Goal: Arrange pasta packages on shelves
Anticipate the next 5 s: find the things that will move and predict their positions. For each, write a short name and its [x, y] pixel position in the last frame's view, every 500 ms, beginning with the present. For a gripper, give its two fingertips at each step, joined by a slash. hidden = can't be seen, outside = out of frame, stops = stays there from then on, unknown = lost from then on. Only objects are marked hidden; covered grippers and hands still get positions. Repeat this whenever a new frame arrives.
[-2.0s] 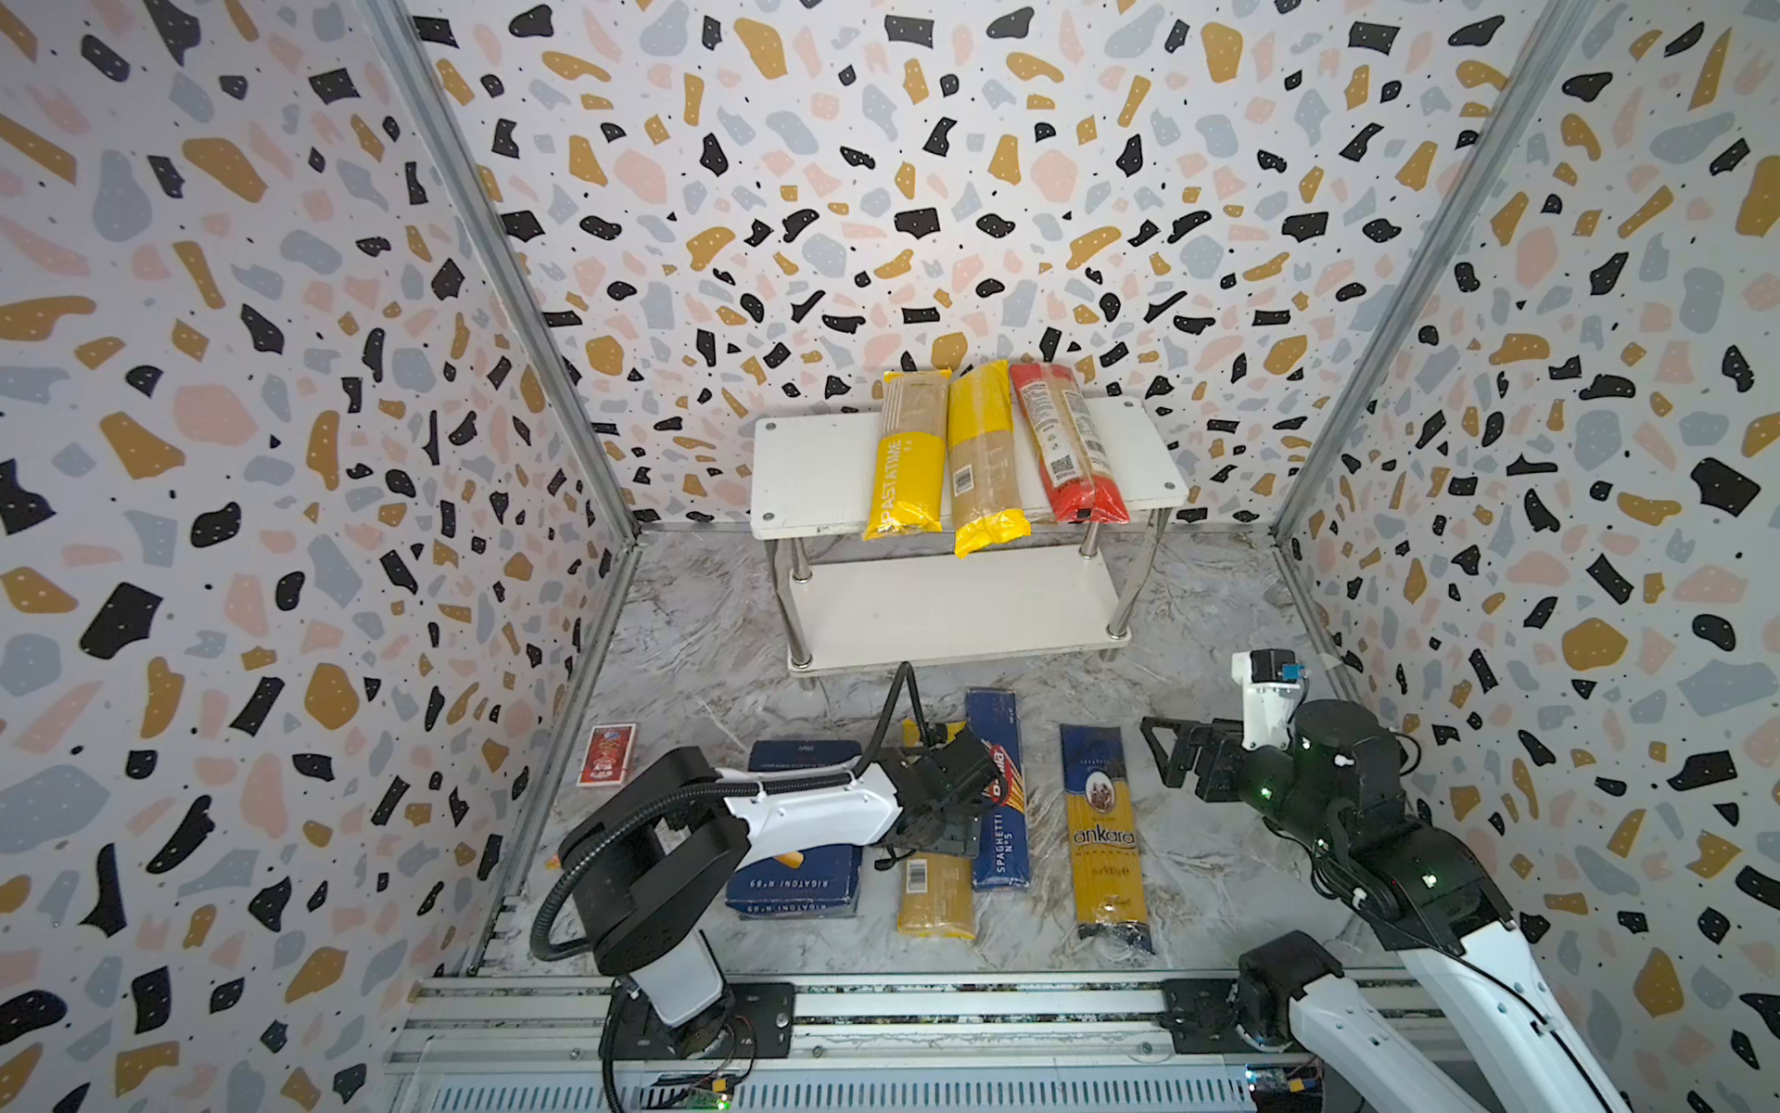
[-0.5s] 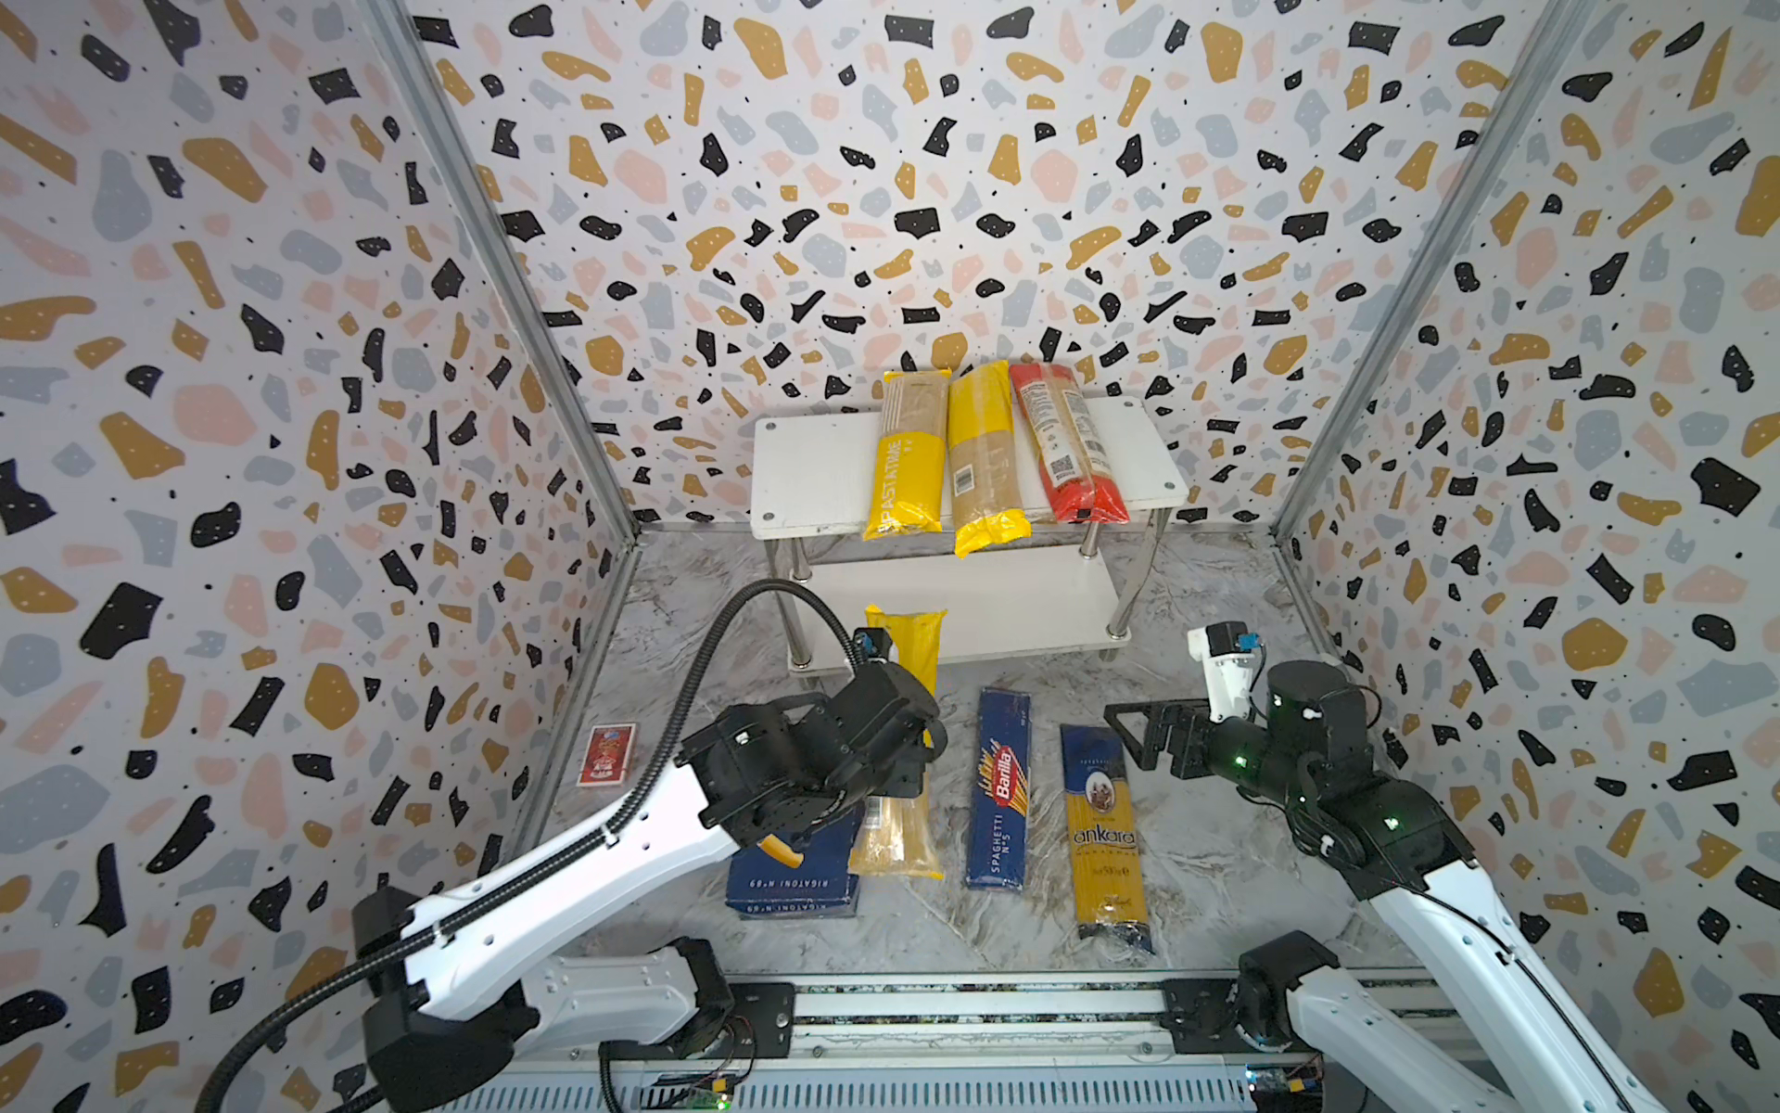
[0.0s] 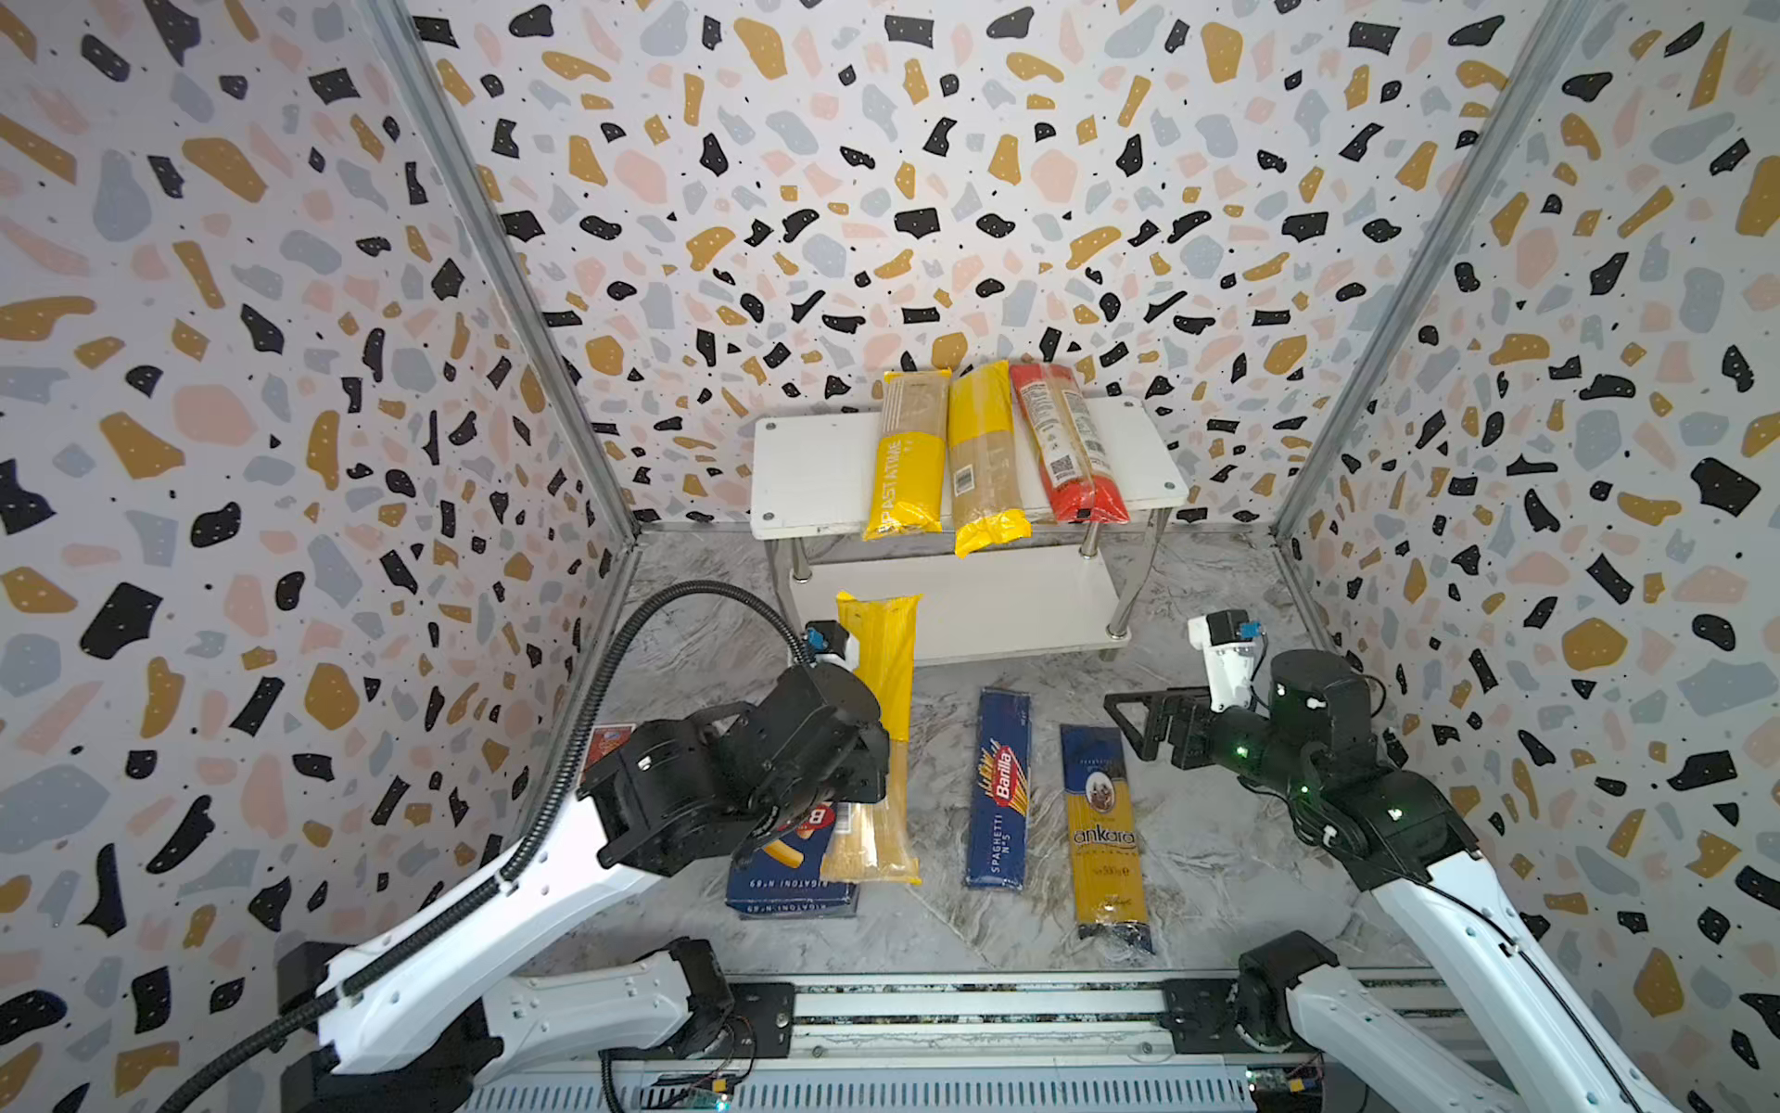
yellow spaghetti bag: [873, 737] [848, 647] [812, 529] [786, 466] [793, 438] [813, 436] [822, 447] [826, 462] stops
robot's left gripper: [866, 737]/[886, 737] [837, 662]/[860, 662] [832, 512]/[856, 509] [799, 461]/[819, 455] [781, 438]/[798, 432] [809, 436]/[827, 429] [805, 441]/[843, 426] [794, 401]/[862, 375] [747, 515]/[818, 497] [843, 689]/[912, 687] [890, 778]/[960, 794]
robot's right gripper: [1107, 700]/[1164, 695] [1113, 691]/[1170, 685] [1113, 671]/[1167, 661] [1110, 668]/[1165, 658] [1082, 681]/[1133, 679] [1084, 667]/[1137, 663] [1085, 667]/[1138, 663] [1090, 664]/[1146, 662] [1114, 679]/[1179, 692] [1083, 758]/[1150, 770] [1086, 801]/[1155, 815]

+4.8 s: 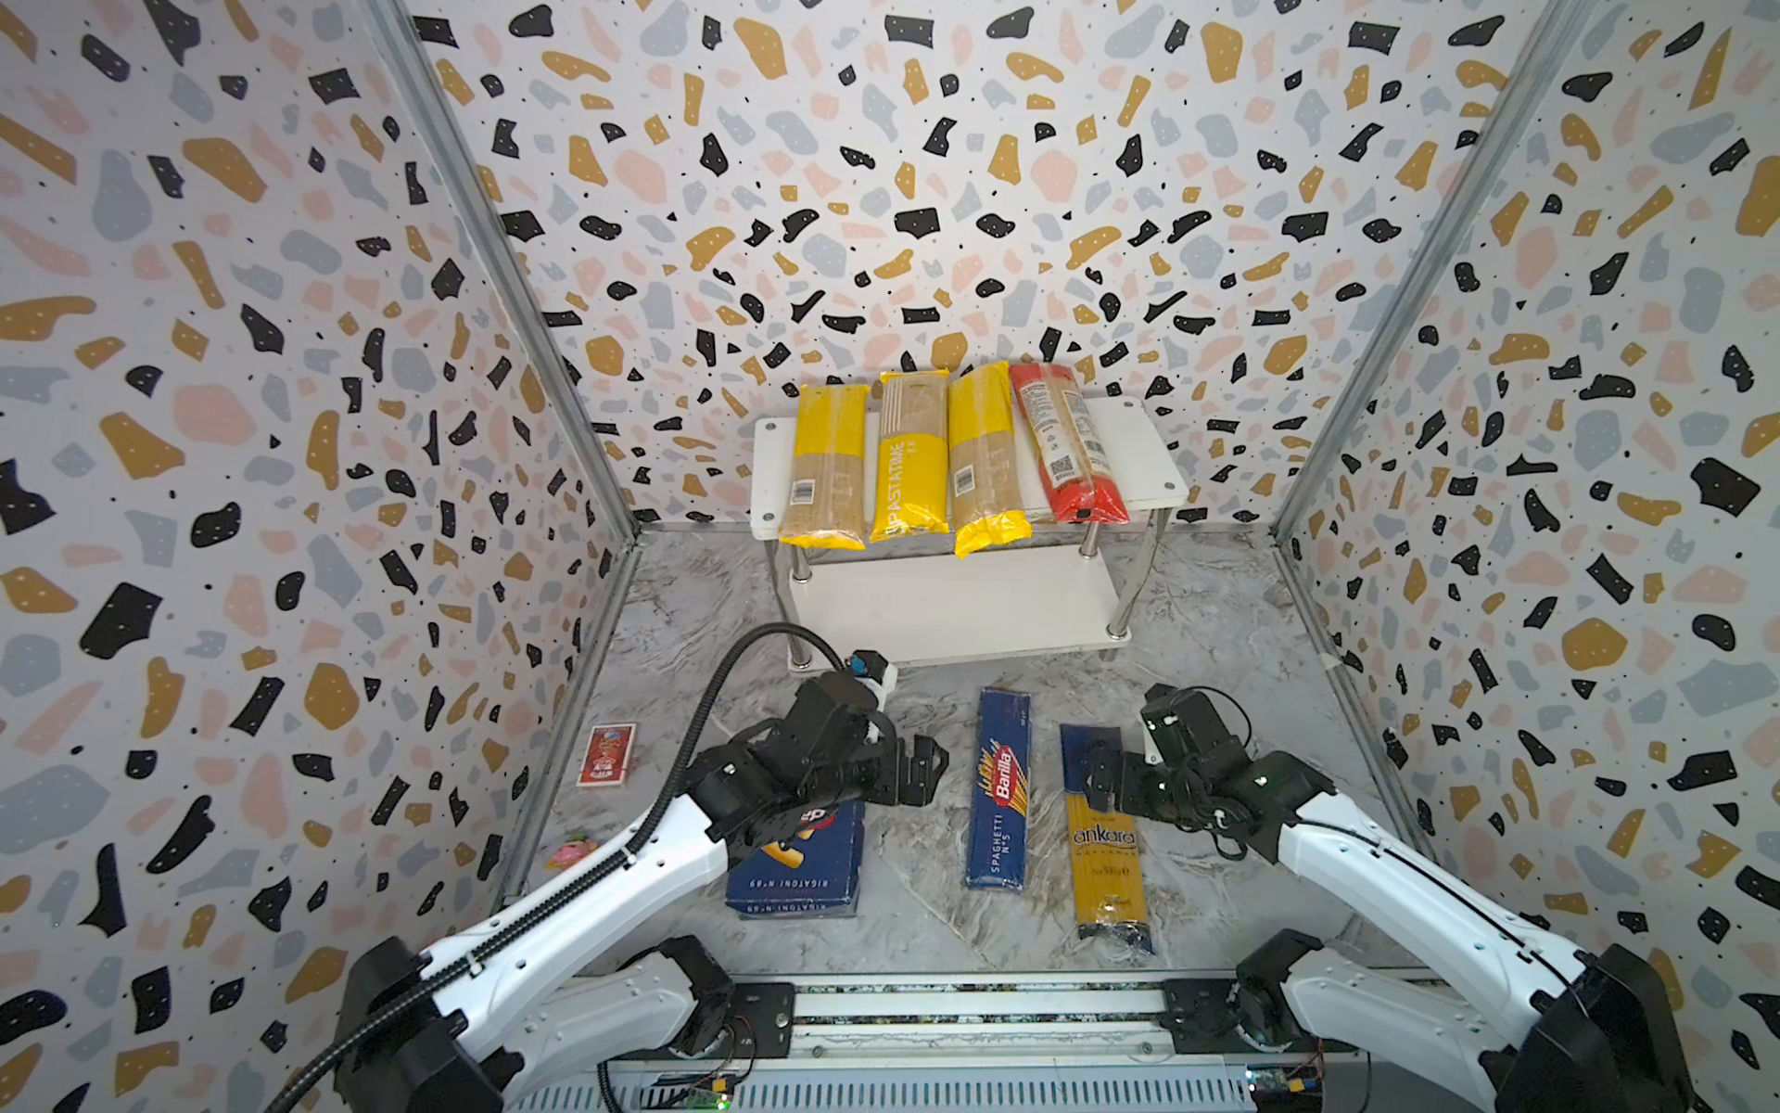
blue and yellow spaghetti bag: [1101, 832] [1101, 832] [1095, 832] [1095, 832] [1097, 827] [1104, 816] [1096, 749] [1075, 690] [1068, 664] [1058, 636] [1054, 614]
robot's left gripper: [876, 750]/[946, 759] [890, 787]/[961, 806] [892, 784]/[962, 803] [892, 782]/[962, 802] [891, 781]/[961, 802] [893, 766]/[964, 785] [894, 750]/[967, 769] [895, 745]/[969, 764] stops
robot's right gripper: [1083, 780]/[1151, 793] [1078, 822]/[1147, 833] [1055, 854]/[1124, 858] [1065, 855]/[1124, 859] [1082, 854]/[1105, 856] [1098, 835]/[1116, 836] [1091, 759]/[1108, 760] [1071, 703]/[1085, 705] [1060, 678]/[1074, 681] [1049, 654]/[1062, 655] [1045, 630]/[1058, 631]

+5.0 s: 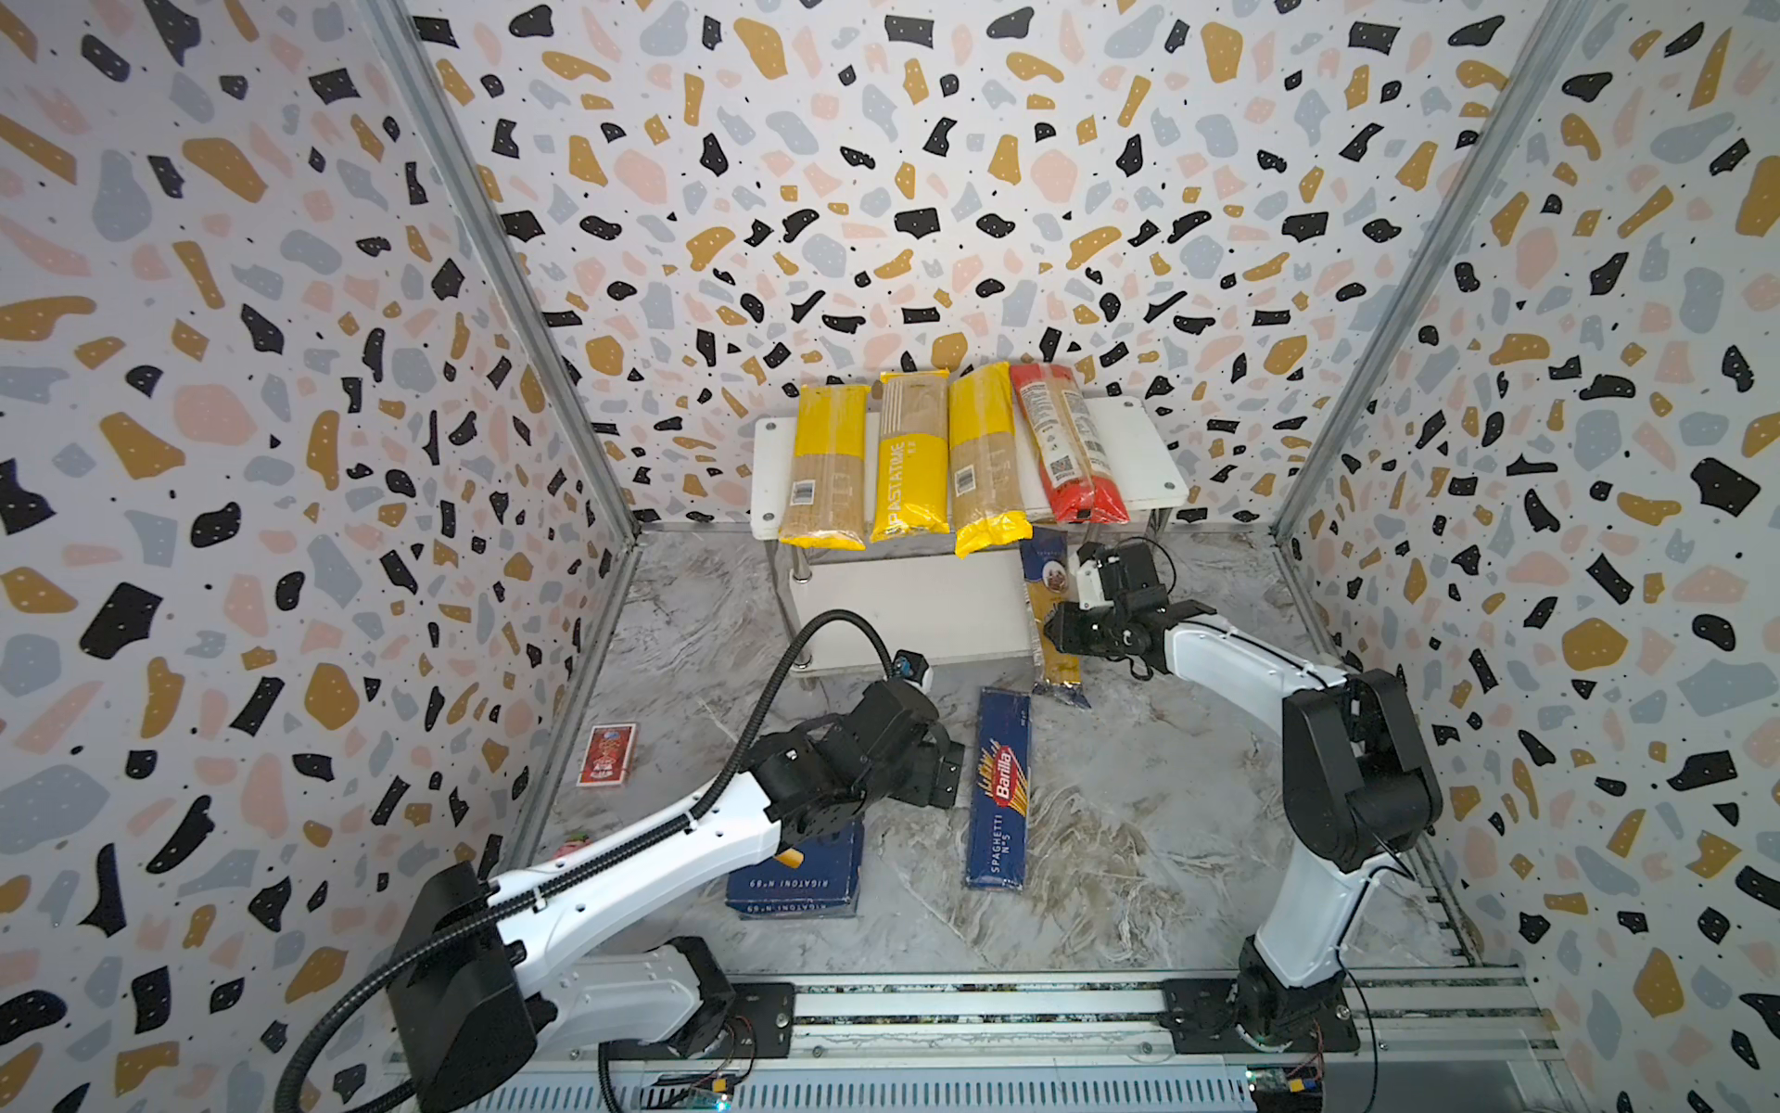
robot's left gripper: [885, 738]/[959, 759] [879, 737]/[953, 759] [874, 733]/[949, 754] [872, 731]/[947, 751] [857, 753]/[931, 770] [846, 770]/[921, 783] [836, 775]/[910, 786] stops
robot's right gripper: [1046, 628]/[1058, 629] [1048, 602]/[1060, 604] [1045, 600]/[1060, 601] [1033, 579]/[1075, 583] [1022, 611]/[1070, 613] [1003, 708]/[1065, 704] [982, 796]/[1049, 791] [969, 821]/[1036, 815] [961, 820]/[1029, 814] [956, 827]/[1025, 821] [988, 830]/[1022, 827]

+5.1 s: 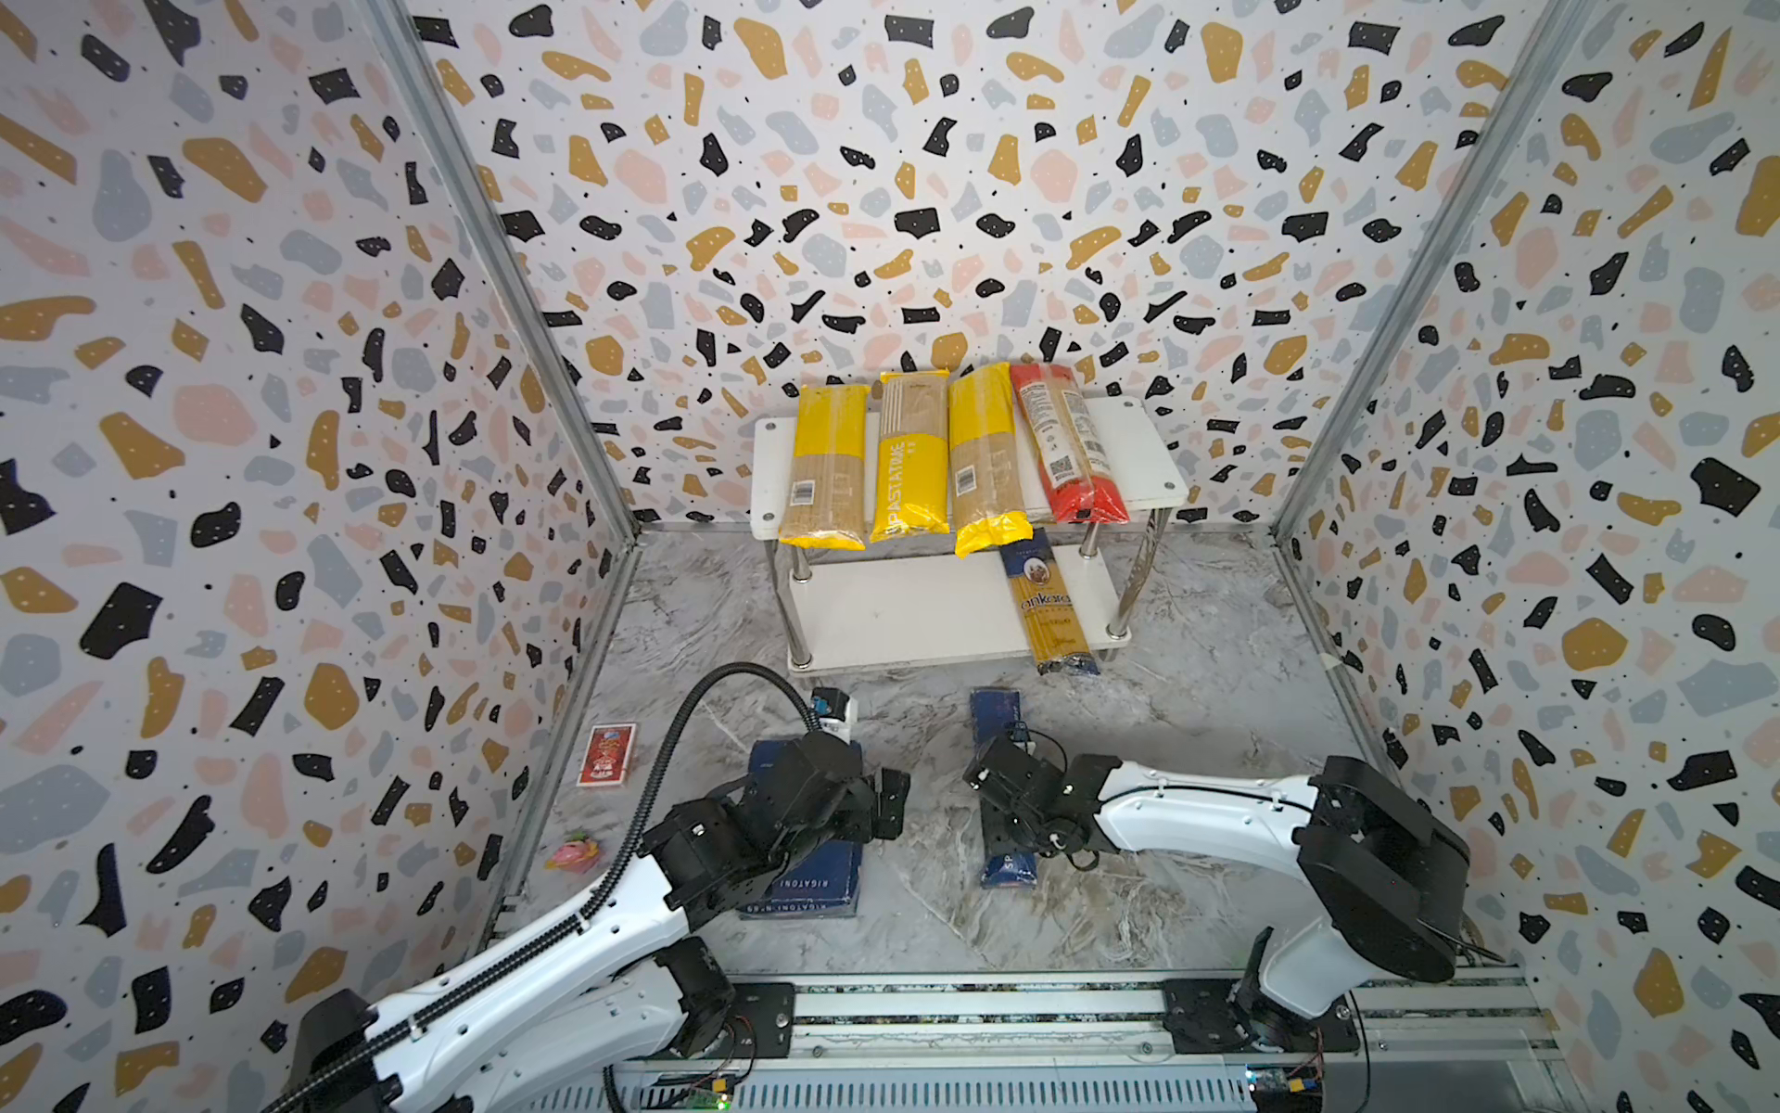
narrow blue Barilla spaghetti box: [1001, 785] [1021, 804] [1023, 790] [1025, 769] [1030, 742] [1021, 700] [1010, 665] [1002, 639] [973, 616] [963, 615] [955, 615]
robot's right gripper: [992, 829]/[1019, 827] [1017, 844]/[1041, 840] [1024, 829]/[1048, 824] [1026, 805]/[1048, 802] [1034, 782]/[1055, 781] [1022, 734]/[1042, 734] [1011, 697]/[1029, 698] [999, 673]/[1017, 676] [970, 647]/[986, 650] [958, 631]/[977, 636] [945, 597]/[975, 603]

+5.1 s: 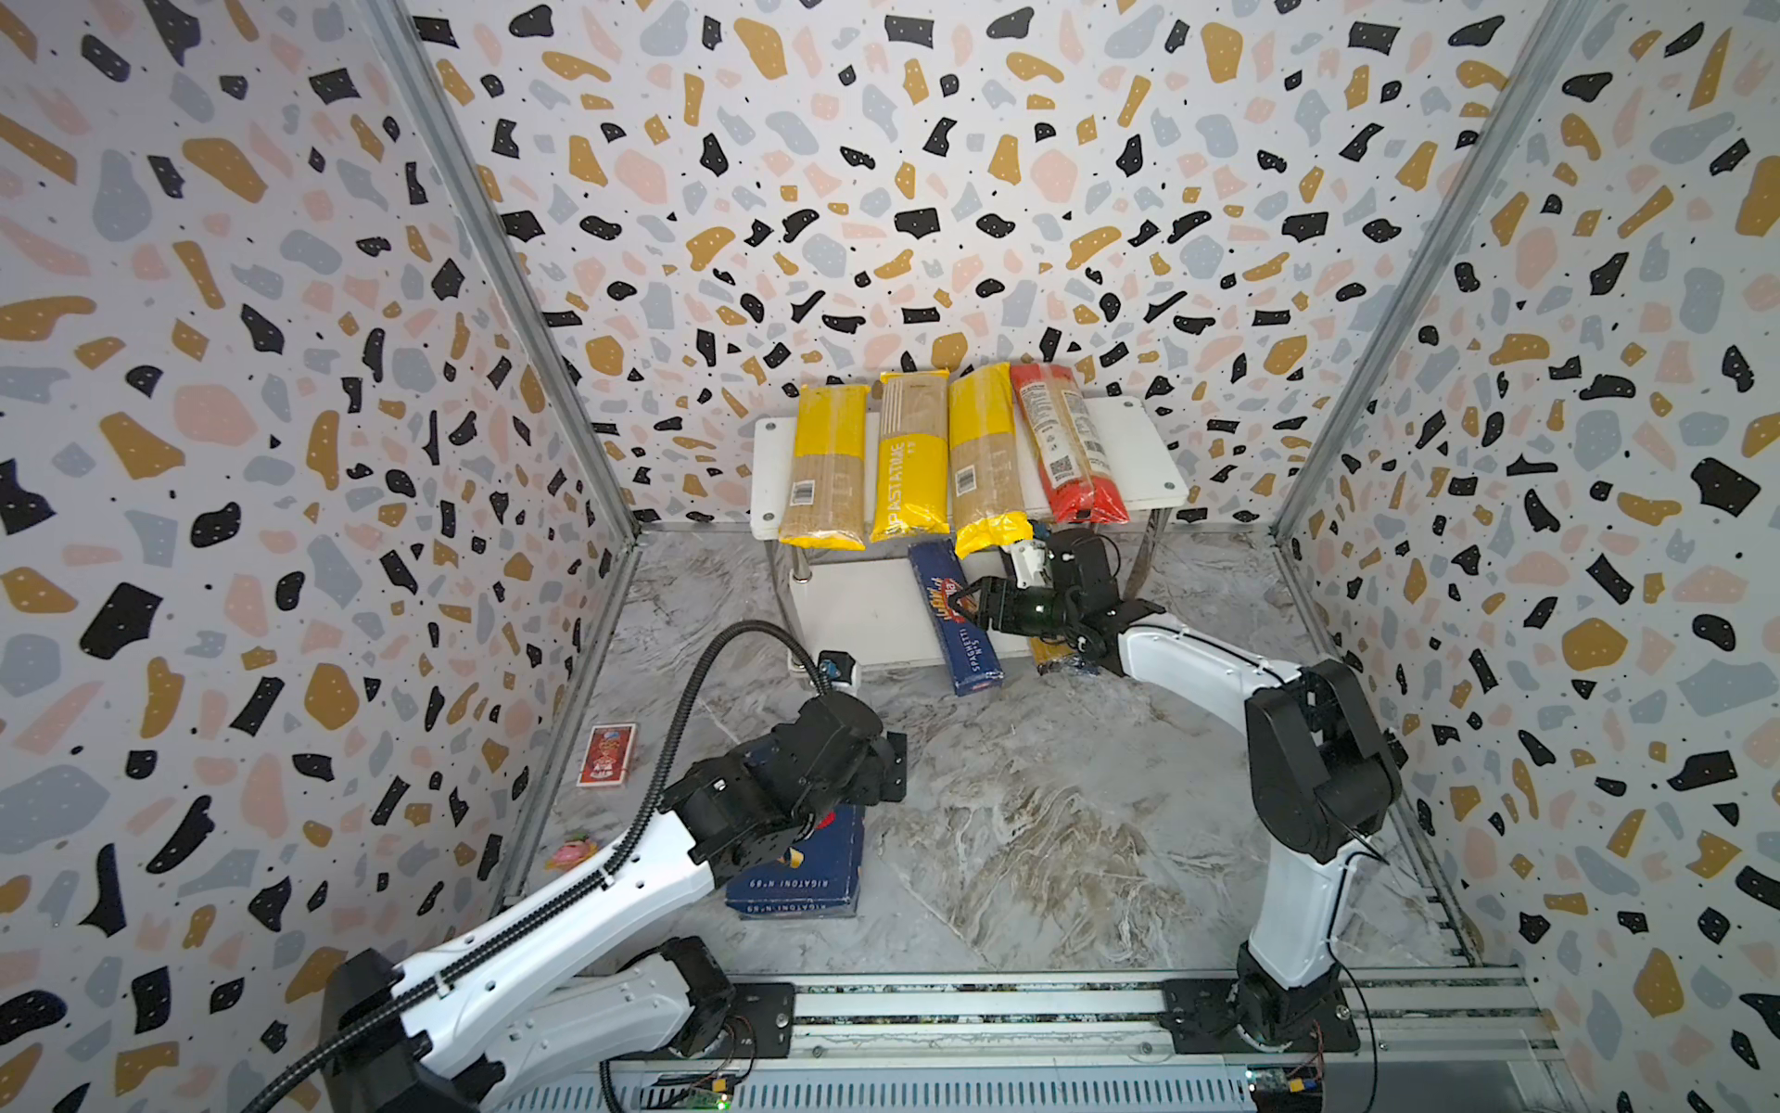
wide blue Barilla rigatoni box: [795, 826] [795, 826] [795, 826] [795, 826] [811, 825] [842, 825] [893, 832] [895, 831] [909, 824] [923, 826] [923, 828]
robot's left gripper: [823, 737]/[902, 744] [741, 762]/[821, 743] [716, 785]/[793, 753] [717, 815]/[790, 780] [741, 810]/[809, 775] [789, 804]/[852, 776] [841, 816]/[906, 795] [830, 844]/[876, 825] [857, 841]/[891, 823] [871, 853]/[900, 835] [874, 853]/[904, 835]
robot's right gripper: [947, 601]/[976, 606] [950, 665]/[984, 663] [949, 770]/[982, 754] [938, 809]/[972, 791] [943, 820]/[977, 803] [949, 820]/[984, 803] [971, 825]/[1011, 813] [966, 845]/[1008, 837] [949, 852]/[991, 848] [942, 849]/[980, 852] [938, 845]/[975, 853]

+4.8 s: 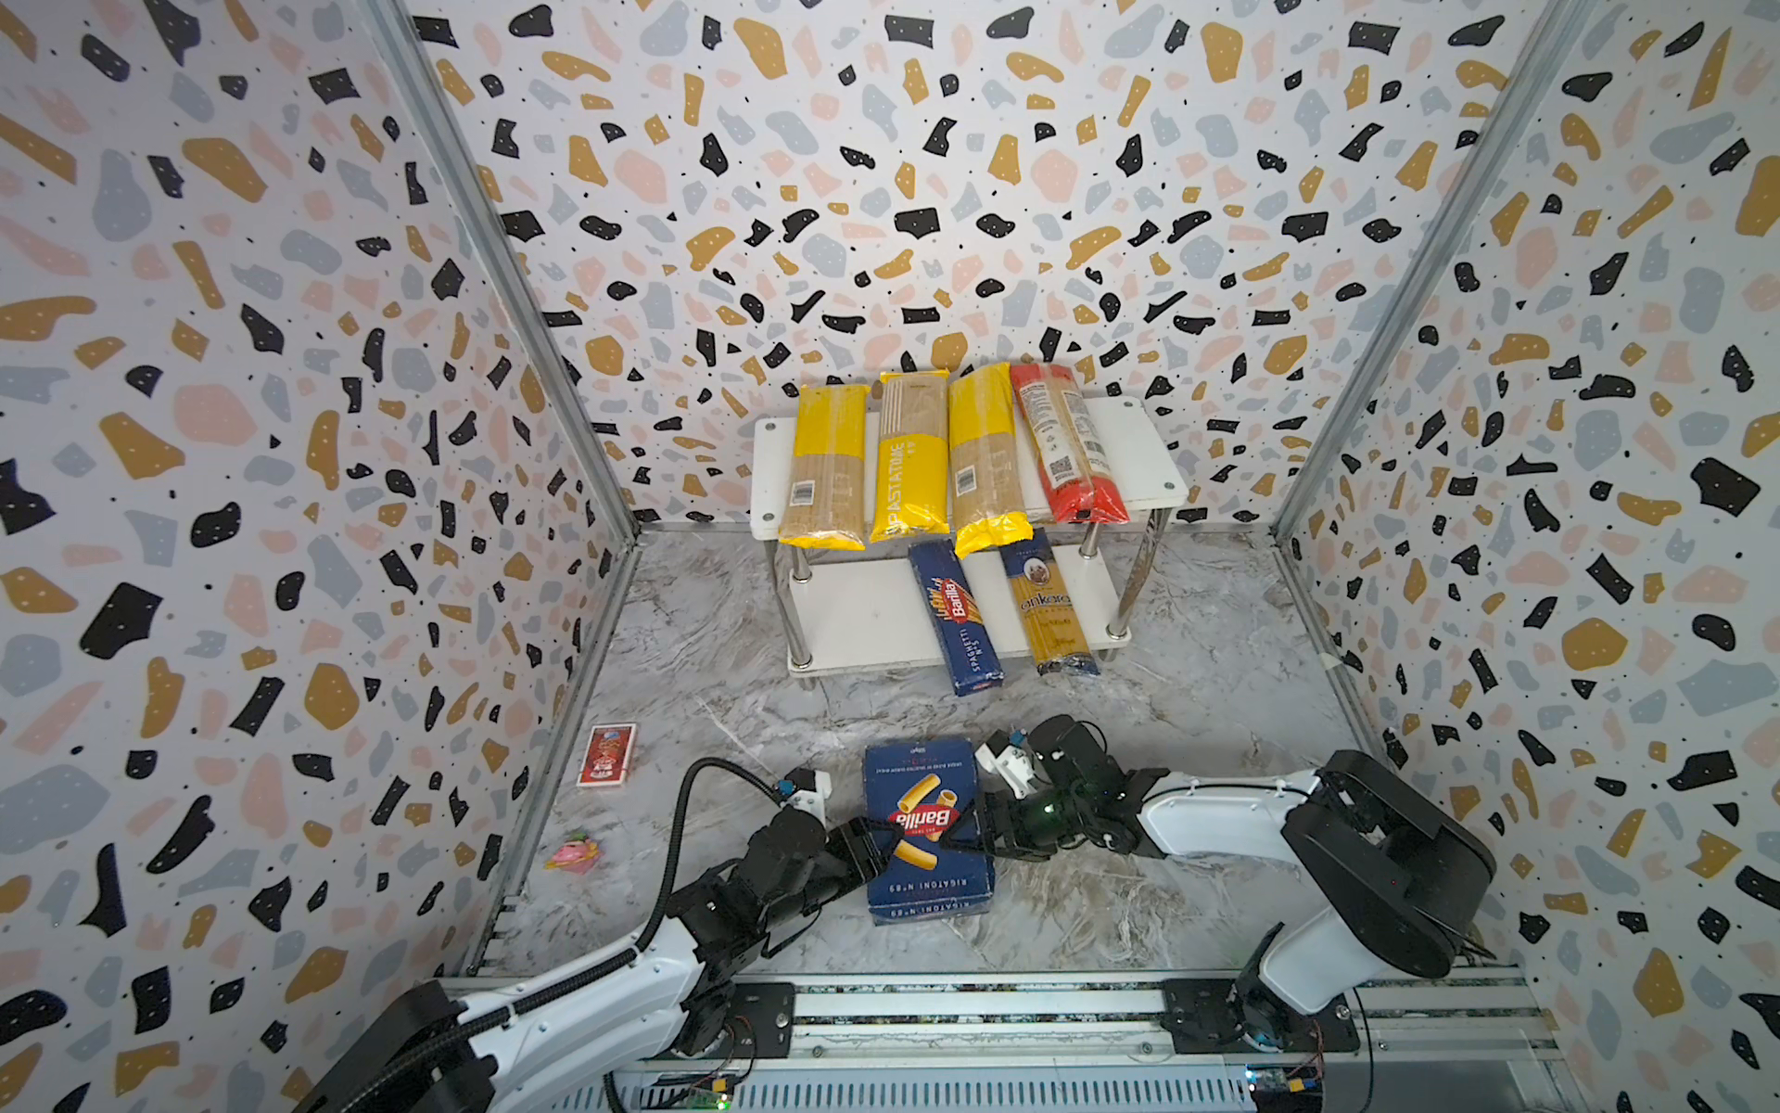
robot's right gripper: [940, 845]/[977, 852] [938, 844]/[974, 853] [935, 853]/[972, 858] [937, 861]/[959, 870] [937, 858]/[967, 868] [933, 853]/[965, 866] [926, 850]/[964, 860] [917, 835]/[939, 843] [923, 841]/[936, 852] stops

